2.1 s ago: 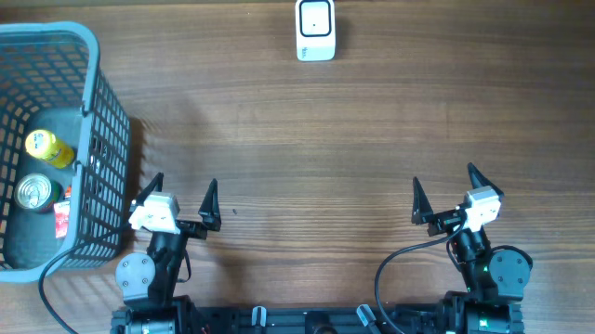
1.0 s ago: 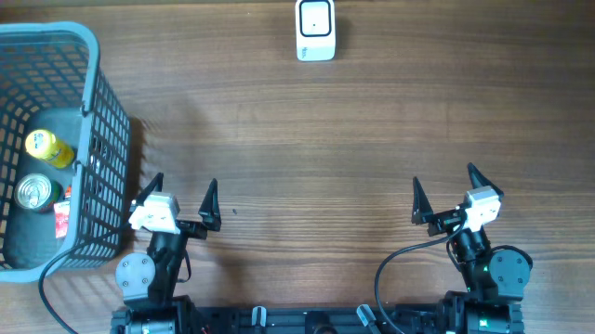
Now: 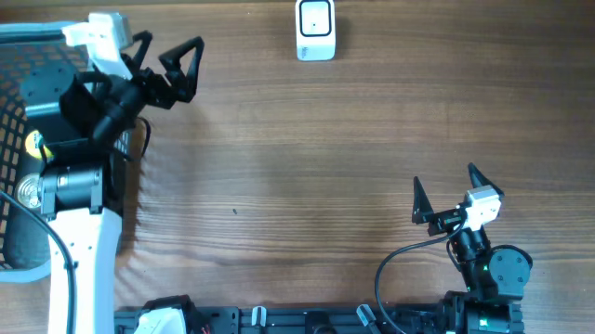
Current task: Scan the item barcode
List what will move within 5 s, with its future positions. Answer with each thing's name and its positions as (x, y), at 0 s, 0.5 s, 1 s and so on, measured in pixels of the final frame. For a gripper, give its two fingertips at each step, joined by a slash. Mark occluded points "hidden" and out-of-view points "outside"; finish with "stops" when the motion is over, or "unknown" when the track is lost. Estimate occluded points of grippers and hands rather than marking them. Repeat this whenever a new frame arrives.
yellow bottle: (49, 148) (49, 148) (51, 150) (51, 150) (53, 148) (51, 127) (41, 80) (105, 73) (280, 126) (273, 122) (273, 122)
robot's left gripper: (151, 34)/(198, 42) outside (16, 149)/(45, 106) (32, 159)/(59, 120) (43, 159)/(65, 128) (50, 156)/(63, 138) outside (154, 40)/(169, 19) (267, 123)/(287, 116) (257, 110)/(292, 132) (246, 74)/(301, 93)

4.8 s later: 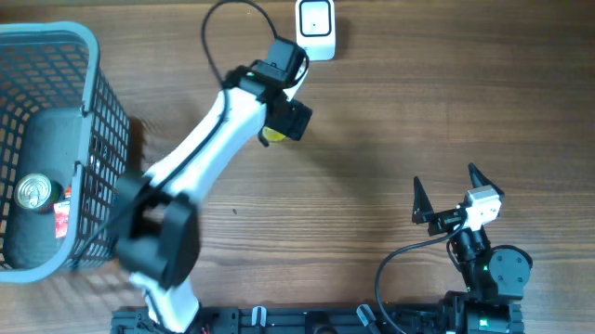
green tin can: (37, 192) (37, 192) (41, 191) (42, 191) (44, 190) (46, 187) (48, 184) (40, 160) (46, 91) (200, 33) (343, 123)
robot's left gripper: (258, 105)/(298, 125) outside (19, 213)/(27, 168) (37, 224)/(46, 183) (32, 222)/(40, 179) (33, 218)/(40, 180) (38, 208)/(42, 180) (60, 186)/(62, 156) (15, 105)/(10, 70) (197, 38)/(206, 14) (331, 126)/(358, 113)

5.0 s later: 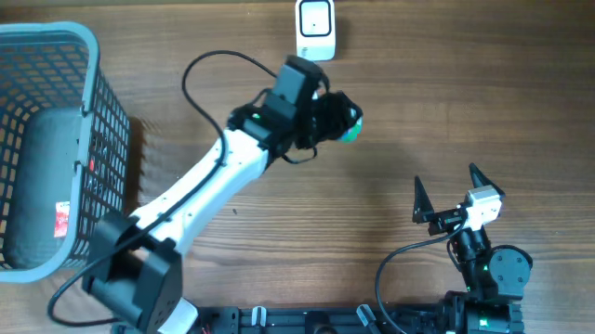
green tin can: (343, 123) hidden hidden hidden hidden hidden (319, 163) stops
small red and white pack: (64, 219) (64, 219) (64, 219) (64, 219) hidden hidden hidden hidden (112, 65) (274, 193) (314, 233)
robot's left gripper: (331, 126)/(358, 113) (296, 143)/(326, 141) (309, 155)/(334, 173) (295, 155)/(327, 181) (7, 110)/(65, 62) (36, 228)/(34, 178) (78, 241)/(80, 199) (82, 233)/(84, 205) (39, 87)/(42, 57) (284, 143)/(318, 151) (267, 156)/(297, 166)

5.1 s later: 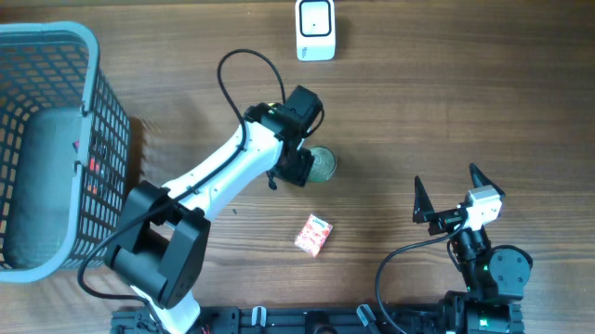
black and red pouch with white back: (90, 167) (90, 167) (90, 167) (89, 166) (81, 161) (73, 156) (66, 139) (61, 105) (56, 71) (81, 65) (267, 64)
robot's left gripper: (268, 163)/(298, 174) (238, 123)/(291, 134) outside (66, 173)/(103, 143) (64, 180)/(106, 156) (84, 180)/(100, 170) (87, 171)/(88, 170) (109, 140)/(109, 140) (80, 91)/(80, 91) (84, 75)/(84, 75) (261, 97)/(261, 97)

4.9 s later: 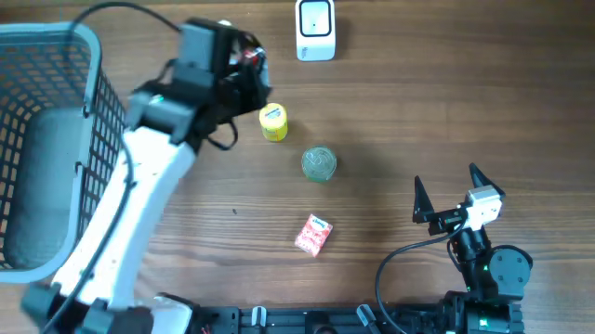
black and red pouch with white back: (249, 58) (341, 90) (386, 81) (397, 60) (380, 47) (376, 67) (342, 27) (296, 11) hidden hidden hidden
robot's left gripper: (249, 86)/(249, 86) (327, 119)/(327, 119) (383, 98)/(383, 98) (389, 81)/(389, 81) (373, 71)/(373, 71) (368, 89)/(368, 89) (325, 31)/(325, 31) (297, 29)/(297, 29) outside outside (314, 37)/(314, 37)

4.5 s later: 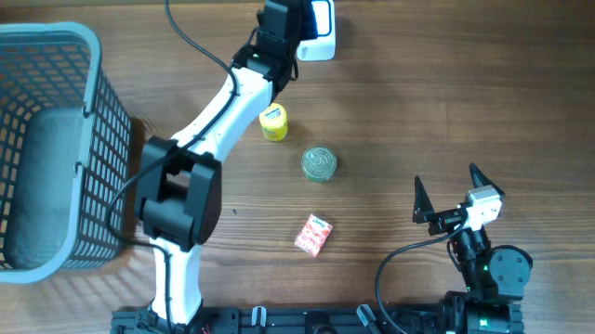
black and red pouch with white back: hidden hidden hidden (302, 26) (315, 34) (366, 64) (403, 111) (414, 133) (426, 155) (430, 164) (430, 164)
robot's left gripper: outside (314, 37)/(314, 37) (298, 43)/(298, 43) (289, 45)/(289, 45) (299, 49)/(299, 49) (351, 76)/(351, 76) (390, 129)/(390, 129) (401, 148)/(402, 149) (348, 104)/(385, 124) (299, 27)/(346, 44) (291, 33)/(338, 49)
robot's right gripper: (418, 177)/(468, 165) (418, 177)/(468, 165) (418, 177)/(468, 165) (418, 177)/(468, 165) (418, 177)/(468, 165) (418, 177)/(468, 165) (420, 177)/(467, 168) (433, 196)/(481, 193) (443, 194)/(478, 206) (439, 167)/(448, 206) (429, 154)/(439, 182)

